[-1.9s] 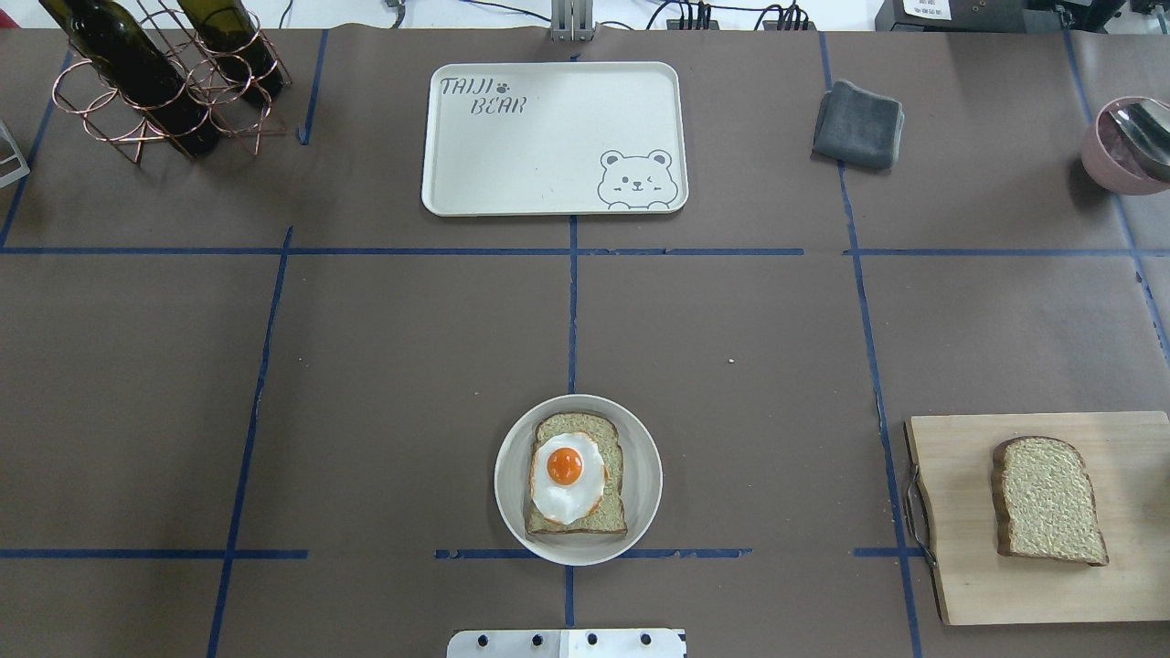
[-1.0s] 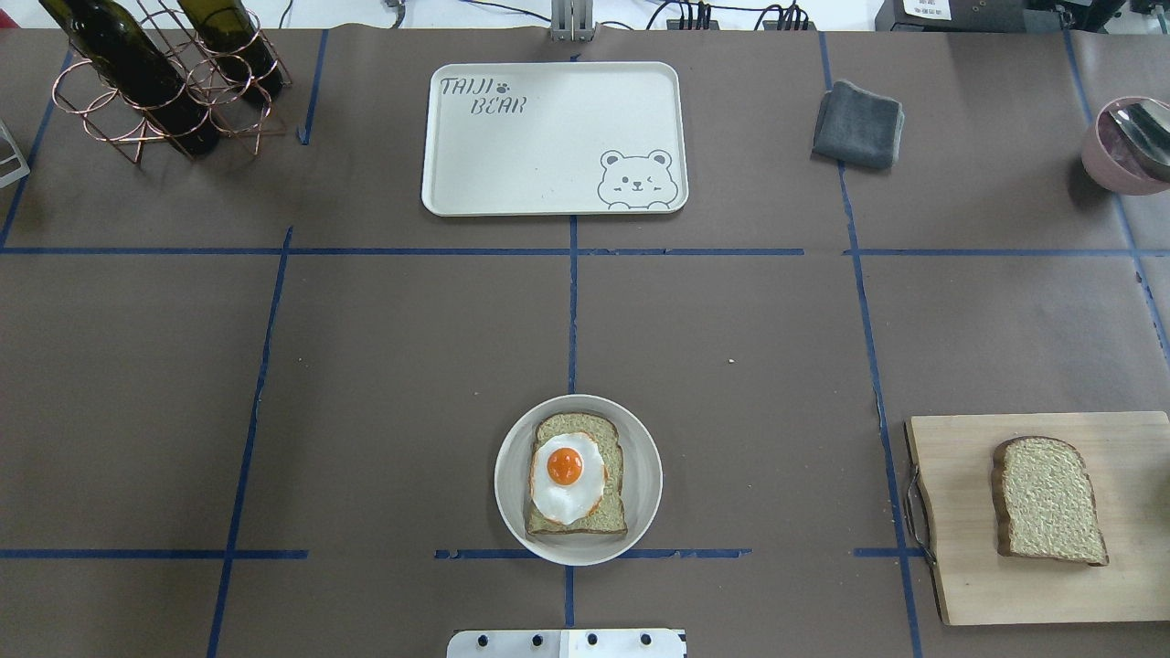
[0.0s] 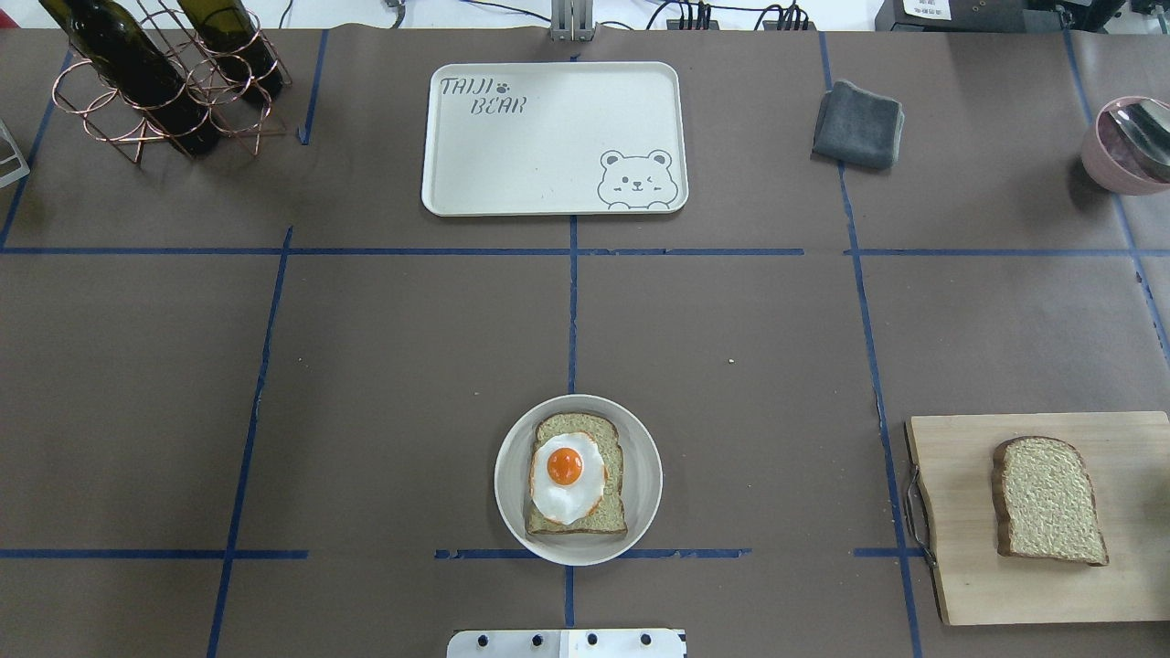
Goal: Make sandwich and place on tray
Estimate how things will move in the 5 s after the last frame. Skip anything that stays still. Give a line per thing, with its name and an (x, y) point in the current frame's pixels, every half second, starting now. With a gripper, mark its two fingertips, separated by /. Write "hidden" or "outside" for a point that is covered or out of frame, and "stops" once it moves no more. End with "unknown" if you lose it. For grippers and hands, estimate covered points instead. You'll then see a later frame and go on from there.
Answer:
slice of bread: (1048, 501) (1048, 501) (1048, 501) (1048, 501) (1048, 501) (1048, 501) (1047, 501) (1042, 501) (1016, 497) (921, 465) (768, 442)
robot's right gripper: outside (1114, 408)/outside (1085, 449)/(1133, 447) (1067, 469)/(1105, 467) (1067, 483)/(1098, 480) (1072, 489)/(1100, 487) (1071, 493)/(1096, 491) (1079, 492)/(1083, 491) (1059, 485)/(1063, 485) (973, 454)/(975, 454) (811, 419)/(813, 419)

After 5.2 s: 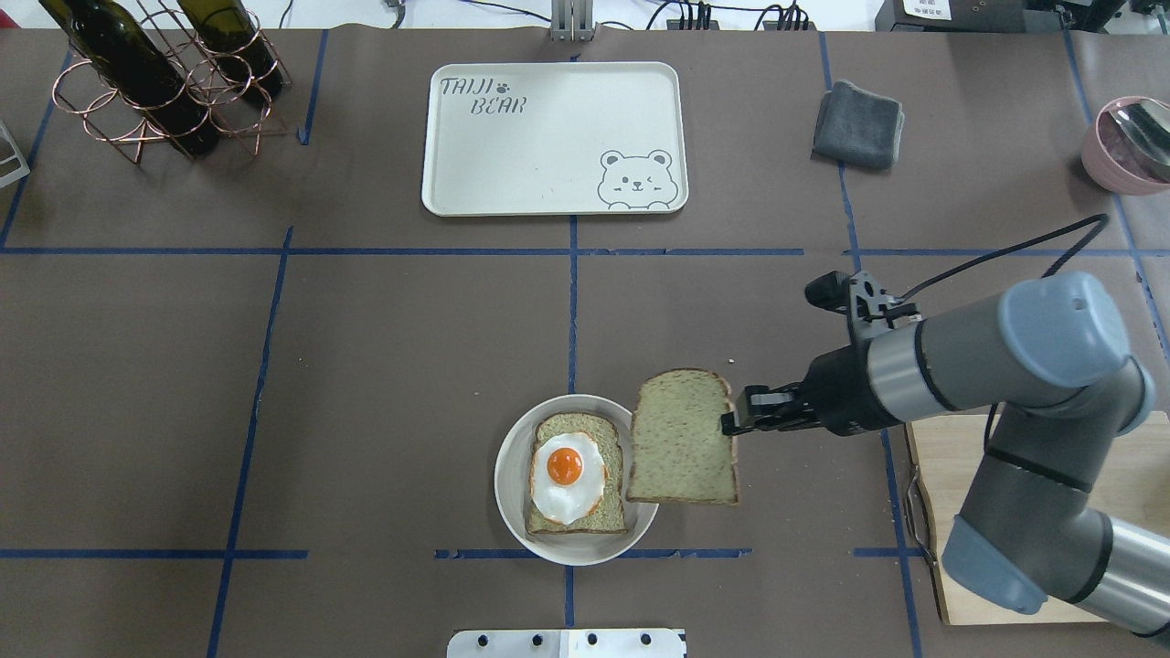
slice of bread: (684, 437) (599, 456) (576, 462) stops
robot's left gripper: outside outside outside outside outside outside outside outside/(45, 232) (190, 324)/(244, 333) (370, 427)/(427, 426) (462, 456)/(495, 451)
robot's right gripper: (730, 424)/(732, 424) (630, 445)/(632, 445) (613, 448)/(616, 448) (610, 452)/(628, 453) (608, 433)/(669, 435) (699, 341)/(763, 341) (904, 267)/(964, 244) (1123, 248)/outside outside outside outside

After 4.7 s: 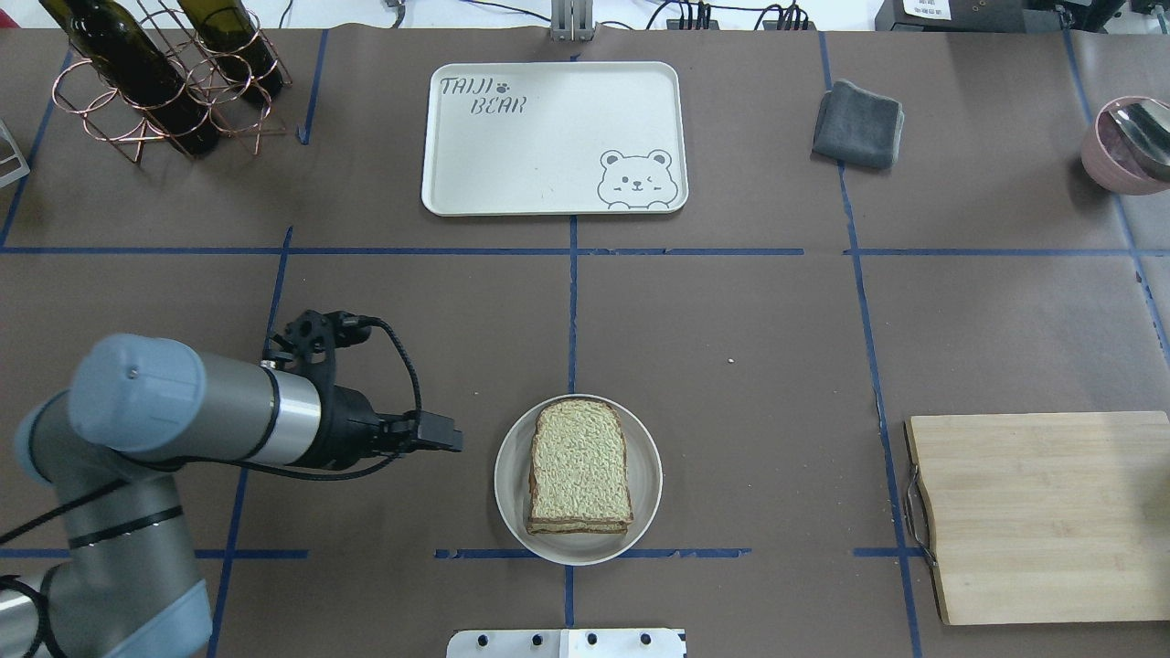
slice of bread: (580, 464) (580, 464) (580, 464) (582, 465) (586, 456) (574, 375) (569, 275) (572, 156) (571, 143) (570, 129) (569, 117)
round white plate: (578, 479) (578, 479) (578, 479) (579, 479) (584, 472) (572, 395) (568, 293) (567, 172) (565, 161) (563, 150) (561, 139)
slice of bread: (578, 475) (578, 475) (578, 475) (579, 476) (583, 467) (572, 390) (567, 291) (567, 174) (567, 162) (567, 150) (567, 139)
robot's left gripper: (419, 446)/(469, 441) (472, 458)/(501, 454) (490, 468)/(512, 465) (499, 480)/(511, 478) (507, 476)/(510, 476) (491, 392)/(494, 392) (492, 270)/(494, 269) (497, 170)/(499, 170) (497, 135)/(499, 135) (489, 130)/(506, 128) (462, 119)/(520, 114)

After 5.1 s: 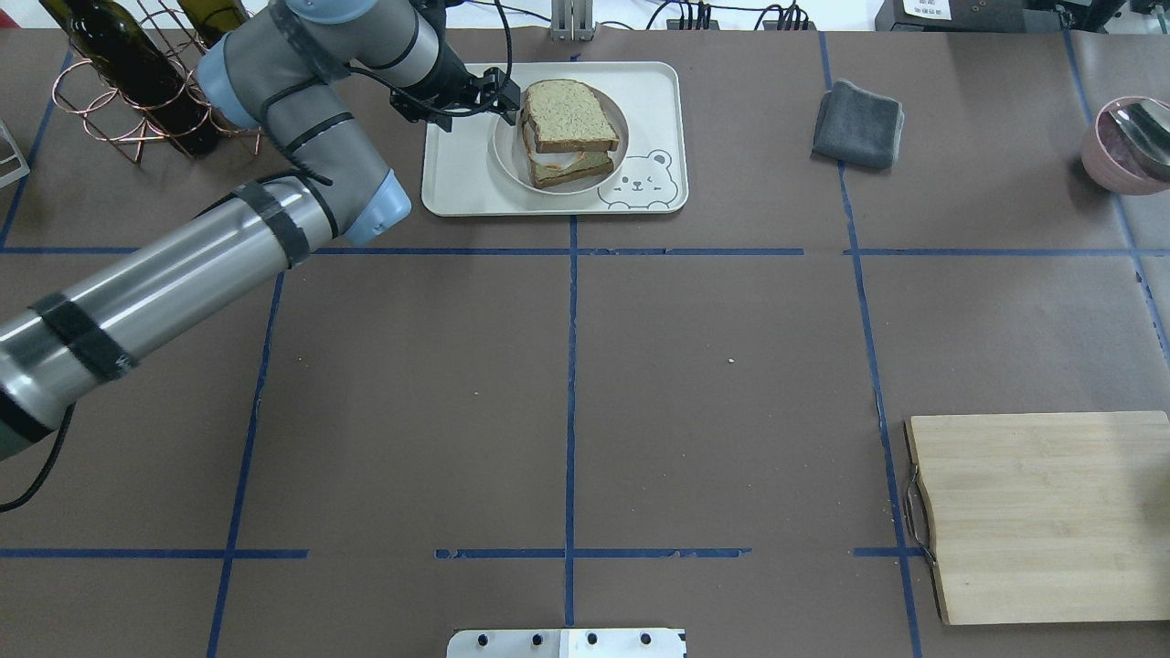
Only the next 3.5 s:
robot's left gripper: (452, 122)/(511, 117) (339, 161)/(402, 165) (77, 167)/(148, 193) outside outside outside outside outside

